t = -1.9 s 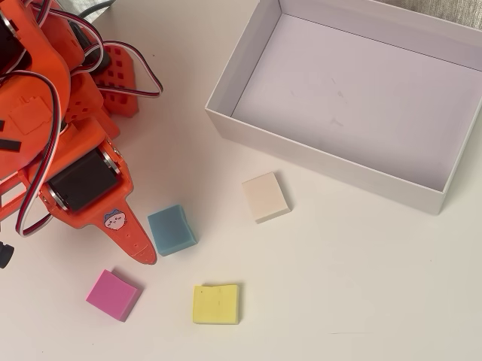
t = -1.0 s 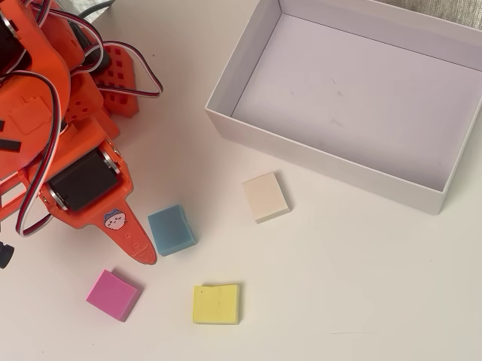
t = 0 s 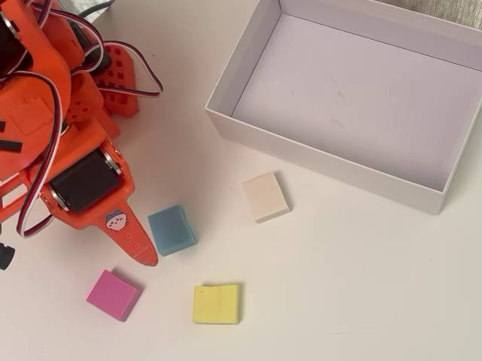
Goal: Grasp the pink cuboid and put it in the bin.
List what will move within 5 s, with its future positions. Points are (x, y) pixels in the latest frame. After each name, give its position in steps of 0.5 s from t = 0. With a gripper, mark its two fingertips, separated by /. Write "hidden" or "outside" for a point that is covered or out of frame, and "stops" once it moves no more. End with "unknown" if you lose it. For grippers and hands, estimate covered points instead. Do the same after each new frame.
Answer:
pink cuboid: (114, 296) (114, 296) (114, 296) (114, 296) (114, 296) (114, 296) (114, 296) (115, 296) (108, 309) (148, 278) (225, 213)
gripper: (152, 263)/(152, 264) (81, 252)/(19, 305) (118, 221)/(72, 319) (140, 256)/(109, 346) (127, 252)/(101, 336) (113, 251)/(87, 327) (117, 257)/(94, 329) (119, 265)/(101, 321) (118, 269)/(111, 291) outside (288, 111)/(308, 101)

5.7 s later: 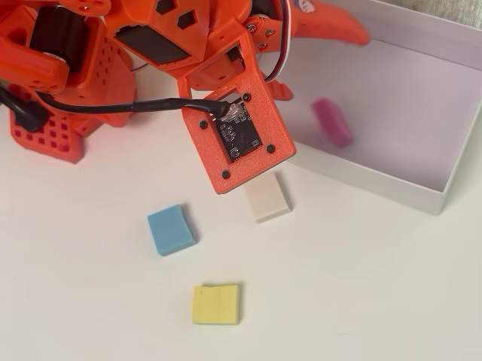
pink cuboid: (332, 123) (363, 147) stops
gripper: (288, 97)/(362, 59) (337, 89)/(415, 20) (103, 219)/(61, 138) (99, 313)/(69, 347) (129, 292)/(124, 344) (130, 279)/(130, 280) stops

